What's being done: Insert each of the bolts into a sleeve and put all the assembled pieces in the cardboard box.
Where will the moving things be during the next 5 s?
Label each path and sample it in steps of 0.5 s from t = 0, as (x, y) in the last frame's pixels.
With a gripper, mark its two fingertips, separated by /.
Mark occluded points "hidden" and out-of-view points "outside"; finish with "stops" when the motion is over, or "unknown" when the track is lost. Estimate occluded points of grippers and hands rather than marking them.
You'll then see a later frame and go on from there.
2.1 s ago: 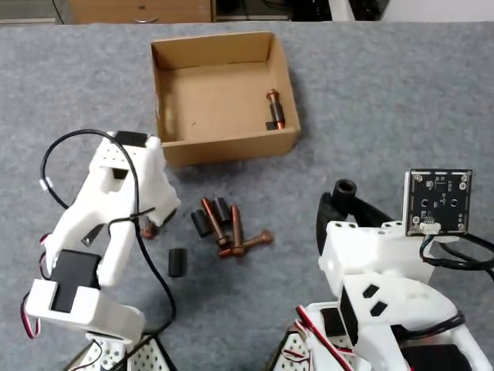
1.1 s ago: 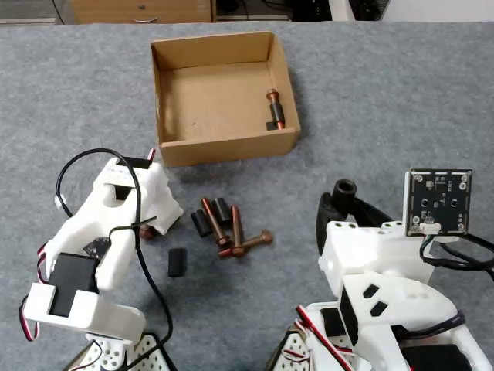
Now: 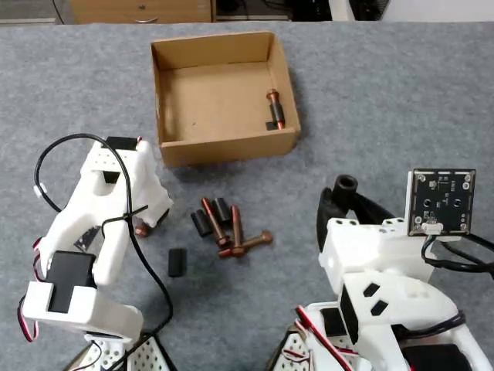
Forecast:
copper bolt: (152, 213) (152, 213) (154, 213) (157, 219) (156, 224) (145, 220) (140, 223) (133, 228) (128, 224) (124, 221) (122, 203)
left gripper: (142, 212)/(162, 221) (143, 213)/(162, 223) (147, 214)/(167, 225) (151, 218)/(163, 227) (149, 221)/(157, 230) (134, 218)/(139, 229) (125, 224)/(132, 216) (121, 223)/(132, 217) (118, 218)/(128, 213) (115, 214)/(125, 209) (112, 194)/(124, 189)

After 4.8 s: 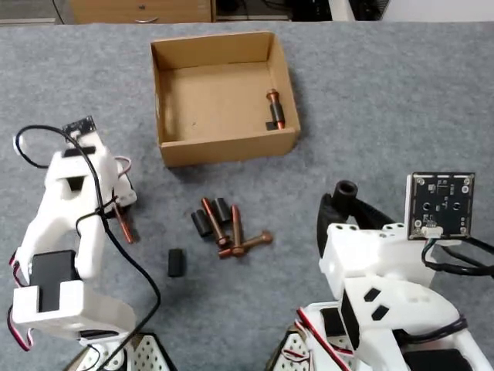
copper bolt: (121, 219) (122, 181) (130, 152) (178, 148) (233, 153) (259, 155) (264, 153) (261, 159) (256, 163) (259, 167) (257, 174)
black sleeve: (344, 198) (328, 191) (311, 184) (287, 188) (276, 193) (272, 196) (269, 198) (268, 198) (267, 199) (263, 203) (263, 203)
left gripper: (113, 211)/(123, 206) (111, 168)/(125, 163) (116, 134)/(133, 131) (164, 128)/(182, 126) (223, 131)/(239, 133) (250, 133)/(266, 137) (254, 132)/(270, 136) (252, 140)/(267, 142) (245, 145)/(261, 148) (248, 149)/(265, 151) (246, 156)/(263, 159)
right gripper: (327, 196)/(354, 202) (313, 190)/(338, 194) (297, 183)/(321, 183) (274, 187)/(296, 184) (263, 192)/(285, 189) (259, 195)/(281, 192) (255, 197)/(278, 194) (255, 197)/(278, 194) (254, 198)/(276, 195) (251, 203)/(272, 199) (251, 203)/(272, 199)

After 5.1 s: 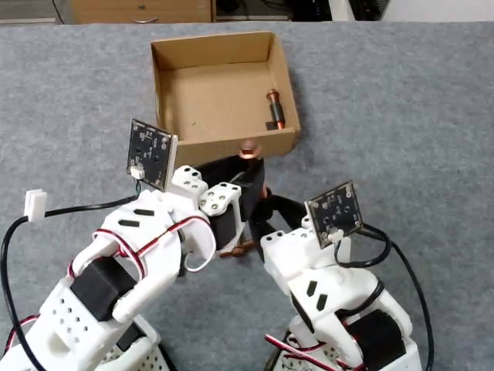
copper bolt: (256, 175) (260, 177) (262, 181) (267, 194) (269, 212) (281, 185) (299, 88) (291, 72) (270, 98) (264, 108) (263, 112)
black sleeve: (263, 203) (263, 203) (263, 203) hidden (267, 205) (282, 178) (300, 80) hidden hidden hidden (262, 107)
left gripper: (245, 157)/(262, 160) (250, 159)/(281, 165) (252, 160)/(289, 170) (256, 163)/(294, 174) (246, 152)/(280, 161) (178, 122)/(210, 125) (94, 184)/(113, 186) (85, 235)/(101, 234) (90, 252)/(107, 250) stops
right gripper: (251, 203)/(272, 199) (251, 203)/(272, 199) (251, 203)/(273, 199) (253, 203)/(275, 199) (253, 203)/(276, 199) (269, 176)/(292, 174) (286, 82)/(310, 81) (281, 68)/(301, 66) (260, 95)/(279, 92) (253, 105)/(273, 101) (257, 91)/(280, 87)

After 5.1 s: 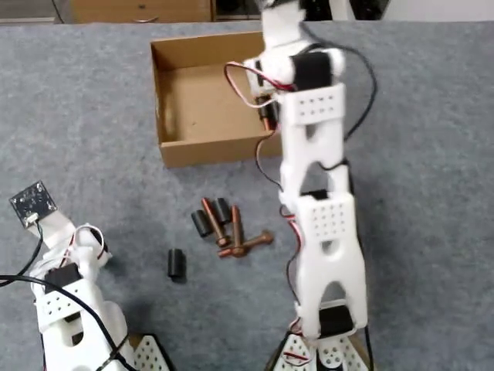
right gripper: (259, 83)/(284, 79) (247, 107)/(278, 100) (225, 193)/(249, 185) (220, 206)/(242, 196) (214, 218)/(236, 207) (211, 215)/(231, 205) (211, 213)/(231, 204) (212, 214)/(231, 205) (212, 216)/(231, 206) (206, 217)/(225, 207) (199, 218)/(219, 208)

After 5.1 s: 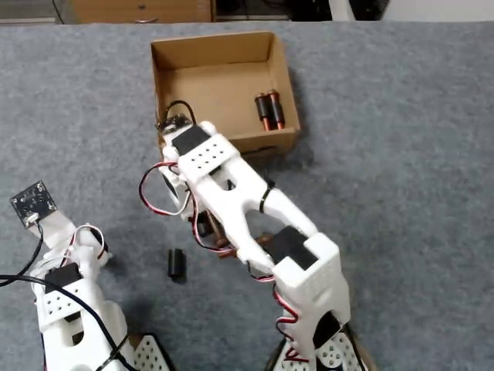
black sleeve: hidden (222, 210) (222, 210) (225, 211) (226, 211) hidden (305, 141) (352, 175) (372, 209) (392, 243) (391, 241)
left gripper: (91, 254)/(108, 251) (92, 255)/(109, 252) (92, 255)/(109, 252) (92, 255)/(109, 252) (92, 255)/(109, 252) (91, 255)/(108, 253) (91, 244)/(110, 243) (110, 227)/(131, 228) (146, 212)/(168, 213) (181, 196)/(205, 198) (205, 209)/(229, 209)
right gripper: (198, 218)/(218, 208) (210, 217)/(229, 208) (214, 216)/(232, 209) (219, 217)/(235, 212) (221, 210)/(238, 204) (237, 170)/(255, 163) (291, 148)/(316, 145) (332, 177)/(360, 183) (353, 207)/(380, 217) (373, 237)/(399, 251) (372, 234)/(397, 250)

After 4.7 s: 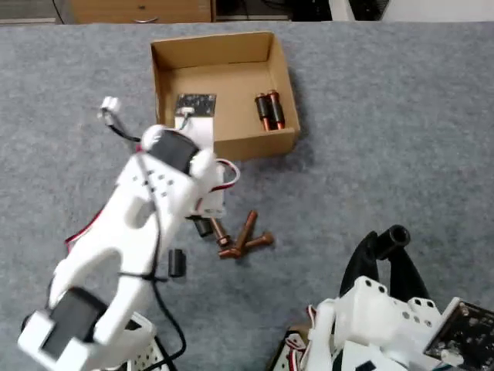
black sleeve: (391, 242) (391, 241) (384, 250) (384, 250) (380, 249) stops
copper bolt: (215, 223) (215, 223) (215, 223) (215, 223) (215, 223) (212, 226) (208, 226) (206, 214) (162, 200) (141, 203) (128, 210)
black sleeve: (201, 223) (201, 223) (201, 223) (196, 228) (196, 228) hidden hidden (183, 232) stops
left gripper: (194, 201)/(218, 203) (213, 214)/(237, 213) (207, 211)/(230, 206) (204, 219)/(227, 213) (204, 222)/(226, 216) (203, 227)/(220, 223) (201, 227)/(214, 225) (199, 216)/(212, 214) (157, 205)/(169, 197) (136, 209)/(146, 199) (122, 216)/(130, 204)
right gripper: (372, 234)/(398, 250) (371, 233)/(397, 250) (367, 242)/(391, 257) (367, 242)/(391, 257) (362, 241)/(387, 256) stops

